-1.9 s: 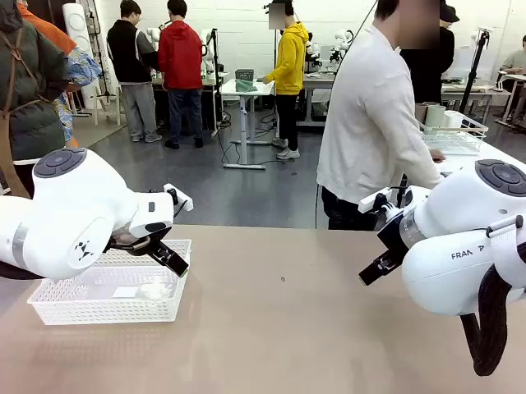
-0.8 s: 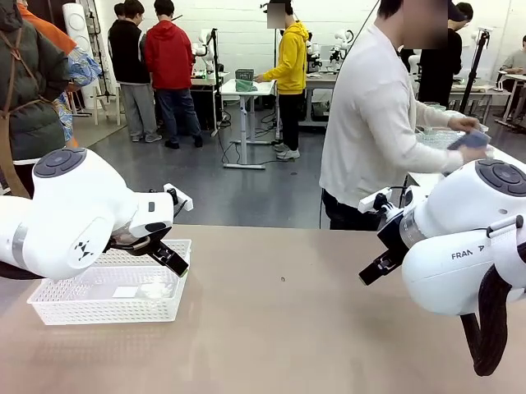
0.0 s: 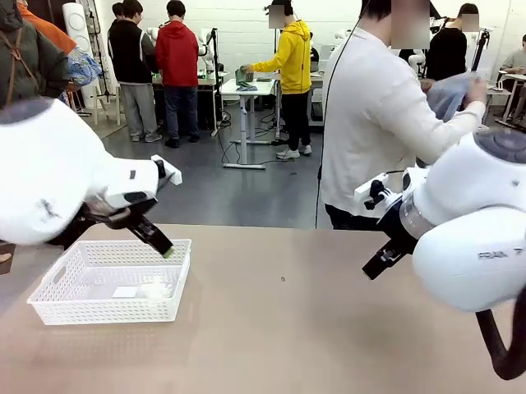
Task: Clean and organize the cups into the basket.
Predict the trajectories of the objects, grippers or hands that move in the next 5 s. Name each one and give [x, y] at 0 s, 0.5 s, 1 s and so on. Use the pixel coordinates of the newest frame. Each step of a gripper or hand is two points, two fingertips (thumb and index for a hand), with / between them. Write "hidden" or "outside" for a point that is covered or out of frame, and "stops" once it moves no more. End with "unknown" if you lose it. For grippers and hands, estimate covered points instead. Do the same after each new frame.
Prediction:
brown cup: hidden hidden hidden hidden [454, 84] [455, 103] [453, 104] [457, 102] [458, 105] [454, 101] [450, 99]
blue towel: [448, 105] [441, 119] [445, 120] [449, 116] [460, 98] [447, 126] [446, 127] [447, 127] [448, 129] [451, 125] [453, 123]
hand on the left: [431, 85]/[437, 82] outside outside outside [450, 72]/[465, 66] [441, 99]/[450, 94] [441, 100]/[450, 92] [445, 98]/[453, 91] [445, 101]/[455, 93] [441, 98]/[449, 89] [437, 97]/[445, 87]
hand on the right: [475, 80]/[482, 78] outside outside [456, 115]/[464, 115] [459, 94]/[469, 92] [454, 115]/[464, 112] [454, 114]/[465, 112] [455, 115]/[465, 113] [456, 124]/[464, 123] [462, 121]/[472, 121] [464, 119]/[474, 119]
robot's left gripper: [168, 255]/[143, 234] [110, 256]/[95, 222] [102, 257]/[88, 222] [104, 240]/[99, 224] [46, 184]/[60, 213] [9, 184]/[11, 223] outside outside stops
robot's right gripper: [398, 252]/[369, 275] [460, 246]/[420, 278] [479, 248]/[435, 282] [458, 233]/[426, 237] [520, 230]/outside outside outside outside stops

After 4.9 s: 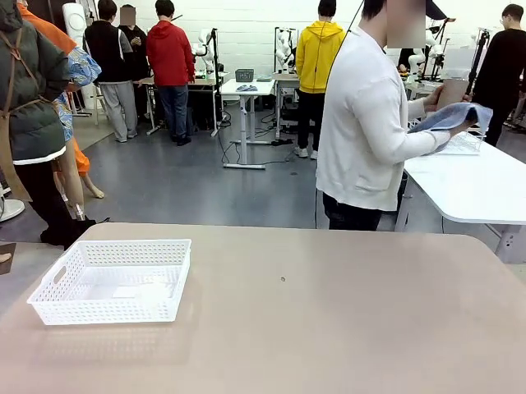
brown cup: [451, 98] [444, 104] [437, 110] [442, 109] hidden hidden [467, 112] [457, 130] [439, 191] [422, 251] [411, 287]
blue towel: [454, 121] [448, 130] [442, 139] [453, 138] [457, 122] [461, 133] [467, 165] [468, 185] stops
hand on the left: [437, 97]/[445, 85] [435, 99]/[447, 93] [433, 102]/[450, 101] [439, 101]/[452, 98] outside outside [453, 115]/[461, 105] [444, 129]/[452, 125] [447, 142]/[456, 137] [450, 155]/[460, 149] [448, 163]/[459, 160]
hand on the right: [467, 120]/[478, 120] [455, 115]/[458, 113] [443, 111]/[439, 107] [453, 110]/[457, 109] [460, 103]/[474, 105] [470, 123]/[482, 127] [475, 151]/[482, 157] [459, 140]/[467, 140] [432, 188]/[432, 201] [405, 236]/[397, 262] [407, 241]/[398, 262]

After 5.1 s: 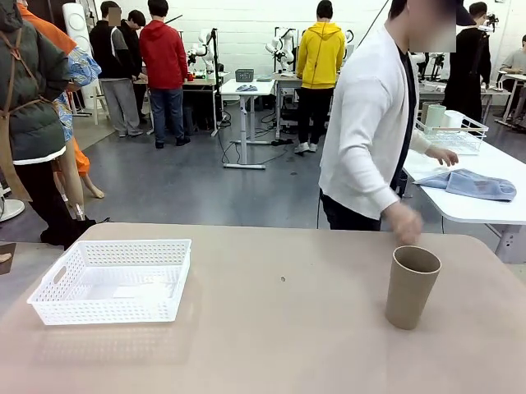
pale green cup: [435, 119] [435, 119] [435, 119] hidden [435, 119] hidden hidden hidden [457, 116] [459, 118] [462, 119]
blue towel: [468, 185] [473, 185] [454, 175] [454, 126] [448, 132] [448, 131] [451, 125] [454, 119] [458, 129] [460, 132] [460, 136]
hand on the left: [447, 163]/[458, 161] outside [422, 136]/[428, 132] [462, 103]/[474, 98] [443, 110]/[453, 105] [437, 110]/[446, 105] [440, 106]/[449, 99] [444, 101]/[452, 93] [449, 106]/[459, 100] [452, 109]/[462, 102] [453, 111]/[464, 105]
hand on the right: [415, 229]/[408, 244] [457, 187]/[461, 197] [446, 167]/[445, 181] [432, 140]/[441, 140] [438, 134]/[446, 134] [442, 128]/[451, 129] [446, 123]/[455, 125] [450, 118]/[460, 120] [451, 128]/[461, 133] [455, 130]/[465, 132] [454, 130]/[465, 130]
robot's left gripper: outside outside outside [12, 268]/outside [11, 269]/outside [28, 247]/outside [44, 264]/outside stops
robot's right gripper: outside outside outside outside outside outside [487, 335]/[504, 359] [476, 320]/[491, 344] [477, 322]/[491, 346] [473, 302]/[487, 333] [451, 272]/[463, 307]

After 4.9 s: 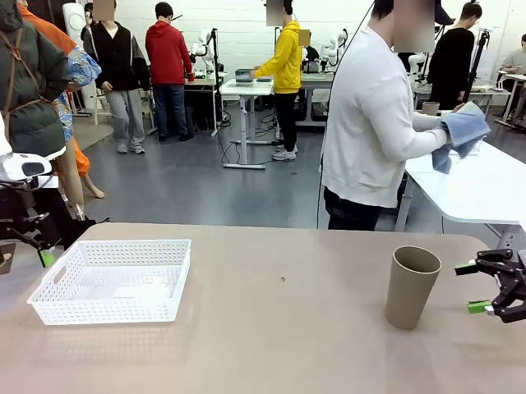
pale green cup: [462, 119] [462, 120] [462, 119] [464, 119] [450, 114] [430, 111] [432, 119] stops
blue towel: [460, 136] [459, 137] [459, 137] [459, 138] [451, 135] [438, 137] [430, 150] [426, 152] [430, 152] [437, 151] [444, 149]
hand on the left: [454, 111]/[464, 104] [453, 113]/[464, 107] [452, 112]/[464, 106] [452, 113]/[464, 106] [442, 110]/[453, 105] [433, 109]/[443, 106] [439, 116]/[447, 117] [434, 116]/[442, 116] [432, 117]/[441, 116] [435, 118]/[445, 117] [437, 120]/[449, 119]
hand on the right: [455, 130]/[465, 130] [453, 133]/[463, 133] [452, 133]/[462, 134] [454, 133]/[464, 133] [453, 123]/[456, 121] [448, 114]/[441, 109] [440, 121]/[435, 117] [441, 123]/[435, 118] [445, 125]/[439, 120] [449, 126]/[444, 121] [453, 128]/[450, 122]
robot's left gripper: [46, 265]/[1, 265] [46, 265]/[1, 266] [46, 265]/[1, 266] [45, 263]/[0, 263] [40, 264]/outside [42, 274]/outside [43, 284]/[1, 283] [45, 293]/[3, 292] [52, 301]/[11, 300] [58, 306]/[15, 306] [60, 299]/[25, 301]
robot's right gripper: [456, 274]/[467, 308] [447, 264]/[459, 298] [449, 268]/[461, 302] [444, 269]/[457, 302] [432, 274]/[444, 303] [416, 275]/[428, 303] [402, 276]/[413, 304] [389, 282]/[400, 311] [387, 284]/[398, 312] stops

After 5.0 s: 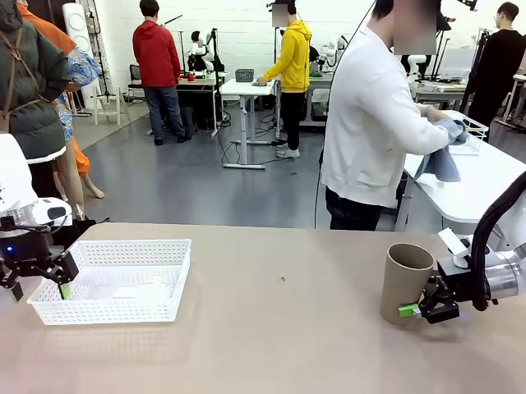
white perforated basket: [113, 282] [113, 282] [116, 281] [118, 280] [171, 281] [223, 283] [265, 284] stops
brown cup: [405, 284] [404, 282] [404, 282] [404, 281] [421, 232] [438, 183] [448, 146] [433, 157] [412, 172] [362, 199] [313, 225]
blue towel: [444, 149] [464, 126] [459, 118] [458, 123] [462, 126] [467, 129] [470, 131] [467, 127] [464, 126] [461, 130] [458, 134]
hand on the right: [453, 128]/[450, 122] [460, 117]/[472, 119] [454, 117]/[470, 120] [448, 120]/[460, 117] outside outside outside outside outside outside [450, 136]/[459, 135]
robot's left gripper: [60, 299]/[25, 301] [54, 304]/[32, 305] [47, 306]/[40, 306] [48, 307]/[45, 307] [91, 308]/[88, 308] [154, 304]/[152, 303] [200, 301]/[198, 301] stops
robot's right gripper: [388, 286]/[396, 309] [387, 294]/[390, 302] [387, 297]/[388, 300] [387, 285]/[396, 309] [407, 230]/[411, 253] [427, 175]/[428, 196] [432, 160]/[432, 179] [432, 161]/[432, 179] [396, 182]/[398, 205] [350, 217]/[352, 237] [316, 236]/[321, 255]

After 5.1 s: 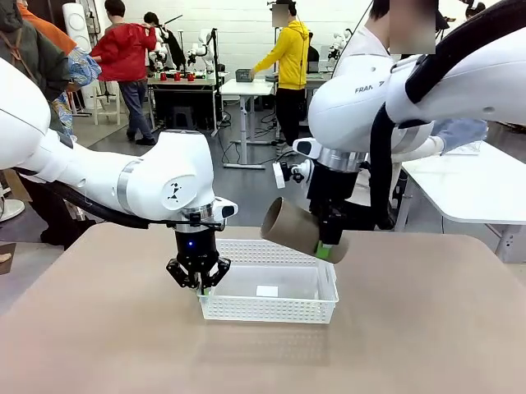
brown cup: [303, 231] [299, 246] [295, 261] [293, 274] [291, 285] [291, 290] stops
pale green cup: hidden hidden hidden hidden hidden hidden hidden [459, 121] [454, 128] [443, 185] [433, 241]
blue towel: [457, 135] [446, 149] [436, 163] [434, 165] [439, 160] hidden [451, 125] [455, 144] [473, 187] stops
hand on the left: outside outside outside outside outside outside outside [436, 123]/[447, 116] [436, 136]/[447, 121] [441, 149]/[453, 140] [447, 163]/[459, 158]
hand on the right: [450, 136]/[459, 135] outside outside outside outside outside [450, 124]/[466, 119] [450, 135]/[463, 134] [464, 178]/[460, 195] [442, 210]/[438, 232] [420, 241]/[415, 270]
robot's right gripper: [313, 237]/[319, 256] [304, 250]/[309, 269] [304, 267]/[308, 286] [302, 274]/[305, 296] [304, 269]/[307, 291] [333, 194]/[334, 215] [449, 196]/[454, 220] outside outside stops

